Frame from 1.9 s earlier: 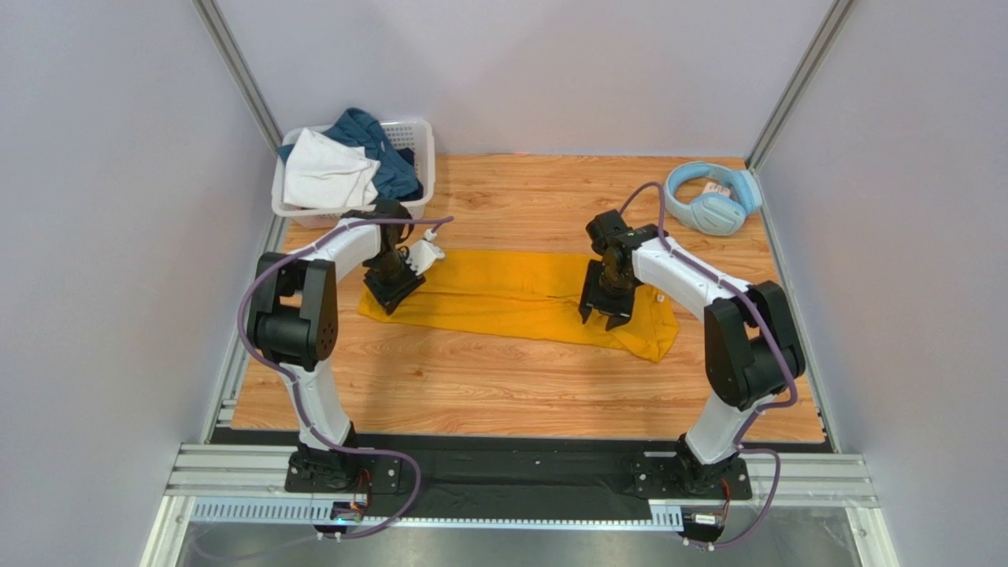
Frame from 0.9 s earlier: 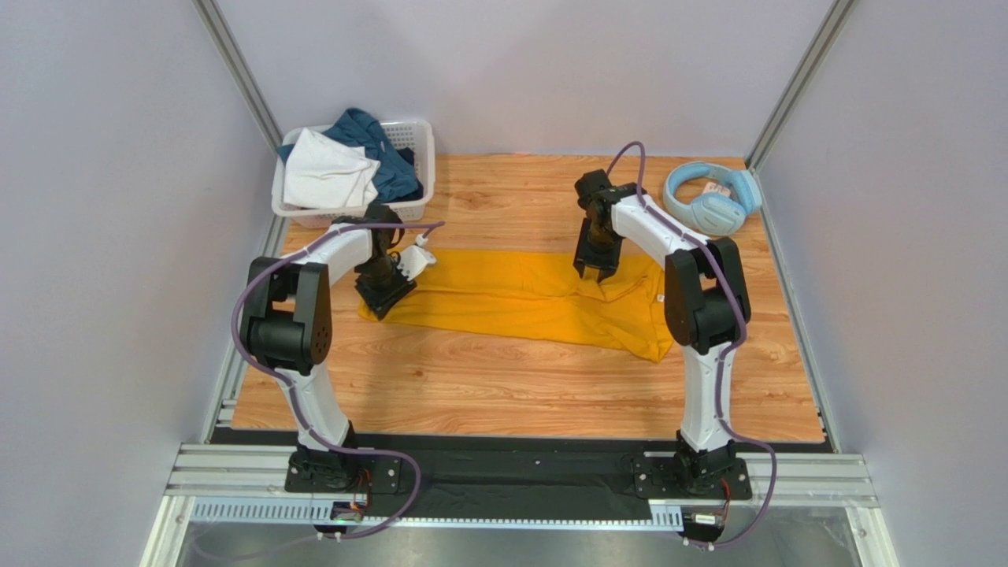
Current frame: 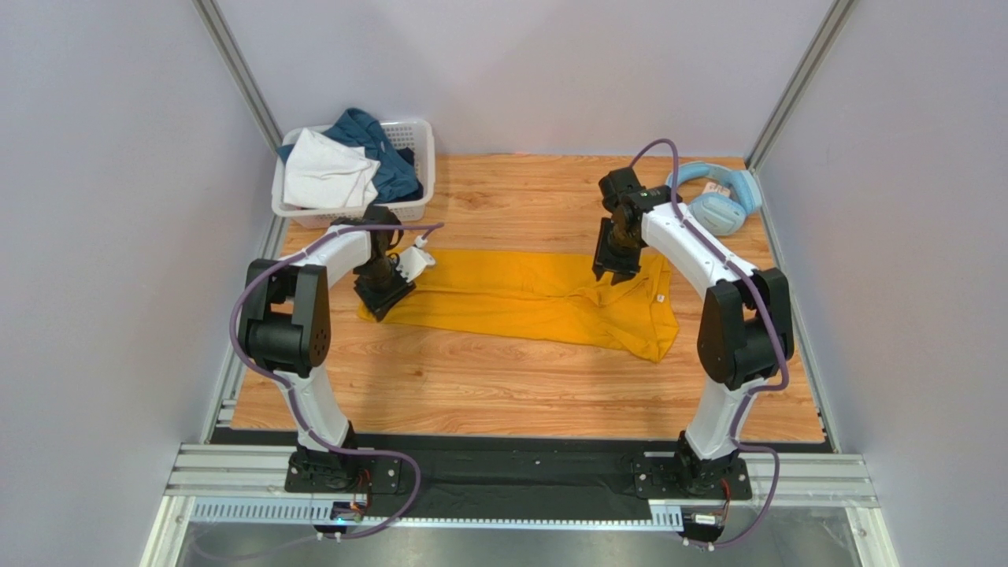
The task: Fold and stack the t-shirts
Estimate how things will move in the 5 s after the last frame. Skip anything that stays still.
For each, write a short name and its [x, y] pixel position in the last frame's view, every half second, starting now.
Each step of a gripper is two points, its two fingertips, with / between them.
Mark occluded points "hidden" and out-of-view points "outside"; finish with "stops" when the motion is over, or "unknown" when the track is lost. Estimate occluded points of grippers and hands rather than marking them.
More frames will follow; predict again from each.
robot's left gripper: [373, 311]/[380, 320] [373, 310]/[380, 319] [373, 310]/[380, 319] [373, 309]/[379, 318] [372, 309]/[379, 318] [372, 309]/[379, 318] [372, 310]/[378, 318] [372, 310]/[378, 318] [351, 319]/[357, 327] [374, 255]/[382, 262] [417, 287]/[423, 293]
robot's right gripper: [600, 278]/[612, 281] [587, 285]/[600, 288] [587, 287]/[594, 288] [588, 279]/[588, 279] [572, 260]/[579, 262] [591, 248]/[617, 255] [600, 272]/[623, 282] [606, 300]/[627, 310] [622, 297]/[641, 306] stops

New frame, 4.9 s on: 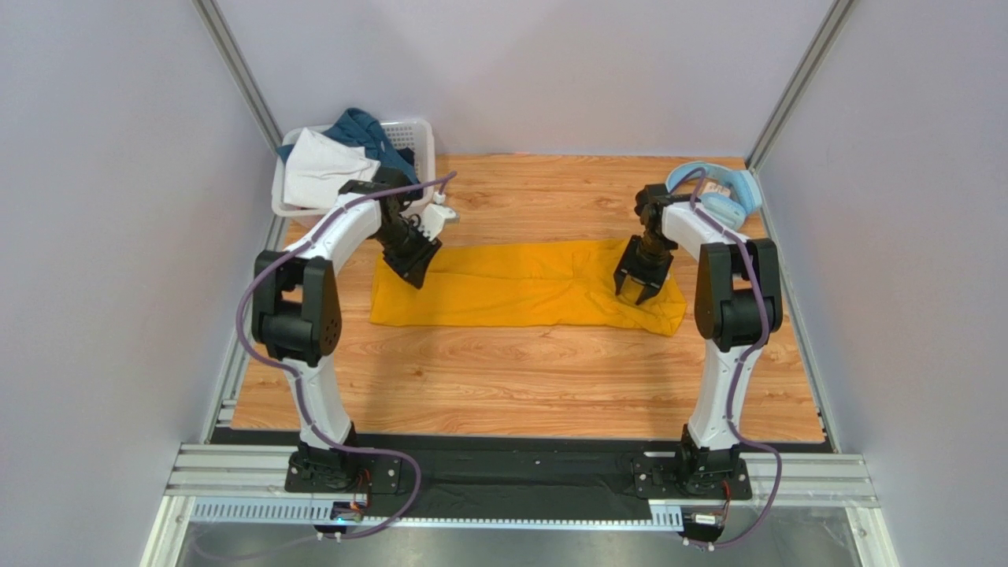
yellow t-shirt: [532, 287] [532, 287] [531, 288] [520, 297] [506, 311] [499, 305] [493, 297] [497, 304] stops
robot's left gripper: [414, 279]/[421, 286] [414, 273]/[420, 279] [399, 281]/[406, 286] [387, 303]/[393, 308] [382, 342]/[388, 349] [399, 354]/[403, 362] [422, 365]/[426, 373] [460, 387]/[463, 395] [537, 359]/[539, 367] [458, 323]/[463, 330] [452, 342]/[456, 349]
robot's right gripper: [619, 293]/[637, 302] [619, 295]/[636, 303] [619, 299]/[637, 307] [619, 298]/[637, 306] [611, 276]/[627, 284] [596, 249]/[611, 257] [576, 217]/[588, 227] [570, 195]/[581, 208] [566, 190]/[576, 203] [580, 214]/[601, 227] [575, 249]/[593, 258]

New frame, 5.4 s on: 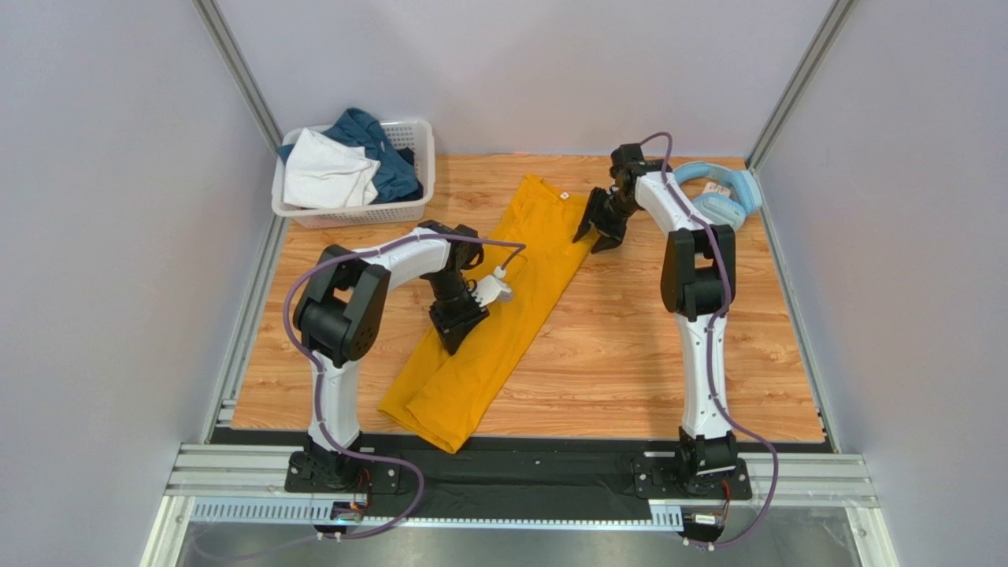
yellow t-shirt: [498, 312] [505, 313] [518, 313] [518, 313] [518, 314] [518, 315] [516, 309] [519, 305] [529, 304] stops
robot's left gripper: [450, 348]/[454, 354] [468, 353]/[471, 359] [513, 358]/[516, 363] [495, 266]/[500, 270] [472, 330]/[477, 334] [481, 291]/[486, 295] [497, 302]/[502, 306] [501, 297]/[506, 300] [499, 238]/[504, 242] [498, 220]/[505, 222] [502, 258]/[509, 260]
robot's right gripper: [579, 242]/[595, 251] [582, 213]/[595, 224] [571, 191]/[579, 204] [598, 194]/[614, 210] [530, 251]/[548, 259] [530, 292]/[547, 300] [521, 281]/[537, 290] [534, 281]/[549, 290] [540, 226]/[556, 236] [566, 214]/[582, 226] [555, 238]/[571, 247]

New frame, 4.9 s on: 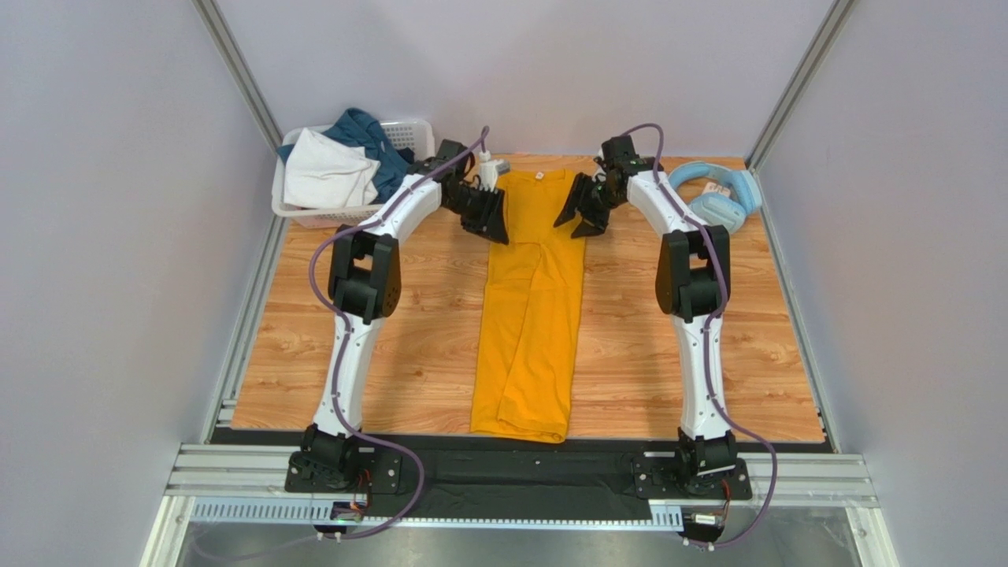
yellow t-shirt: [529, 304] [530, 299] [531, 287] [531, 279] stops
robot's left gripper: [502, 241]/[510, 242] [504, 249]/[512, 251] [505, 239]/[514, 241] [499, 227]/[511, 229] [489, 209]/[501, 213] [443, 322]/[461, 336] [443, 357]/[462, 382] [463, 378]/[478, 392] [472, 387]/[489, 398] [474, 391]/[491, 402] [482, 398]/[494, 404]
robot's right gripper: [557, 226]/[573, 236] [554, 237]/[570, 246] [556, 221]/[570, 230] [557, 208]/[570, 218] [562, 192]/[580, 205] [569, 357]/[594, 367] [575, 390]/[598, 402] [563, 387]/[584, 398] [551, 385]/[571, 396] stops

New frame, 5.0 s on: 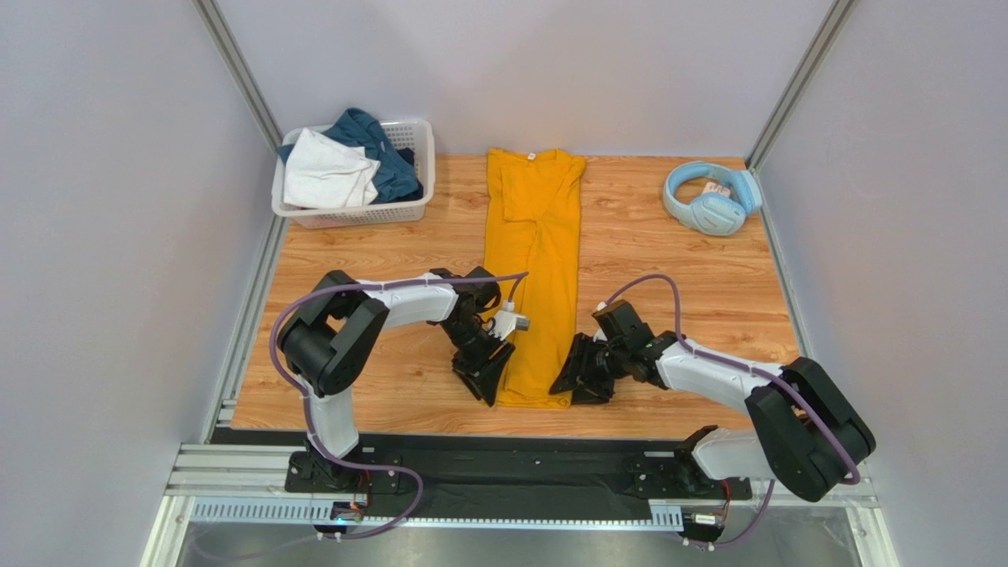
robot's left gripper: [482, 398]/[493, 404] [483, 398]/[490, 402] [487, 387]/[487, 387] [482, 404]/[482, 404] [479, 417]/[479, 417] [482, 357]/[482, 357] [478, 343]/[478, 343] stops
robot's right gripper: [550, 392]/[566, 401] [551, 398]/[561, 403] [556, 394]/[560, 397] [563, 399]/[568, 402] [566, 402]/[571, 404] [563, 339]/[568, 341] [564, 314]/[568, 316] [544, 315]/[568, 327] [536, 300]/[547, 314] [535, 319]/[544, 334] [532, 328]/[540, 340]

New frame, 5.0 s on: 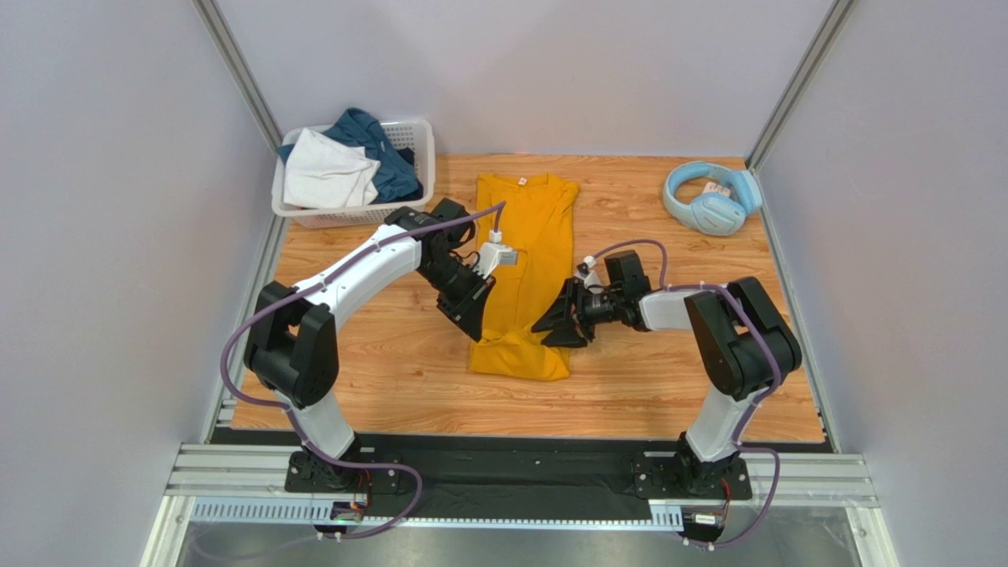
yellow t-shirt: [523, 277] [524, 268] [524, 263] [518, 260] [518, 260] [517, 258] [515, 254] stops
robot's left gripper: [480, 339]/[480, 339] [487, 300]/[487, 300] [477, 293]/[477, 293] [462, 279]/[488, 288] [484, 315]/[505, 332] [477, 348]/[500, 362] [463, 341]/[485, 354] [477, 279]/[498, 296] [468, 314]/[491, 328] stops
robot's right gripper: [532, 328]/[540, 340] [553, 274]/[560, 286] [571, 264]/[577, 274] [565, 278]/[572, 288] [532, 310]/[541, 320] [525, 291]/[530, 298] [529, 299]/[536, 306] [520, 302]/[533, 315] [519, 303]/[531, 314] [515, 301]/[526, 314] [503, 306]/[510, 319]

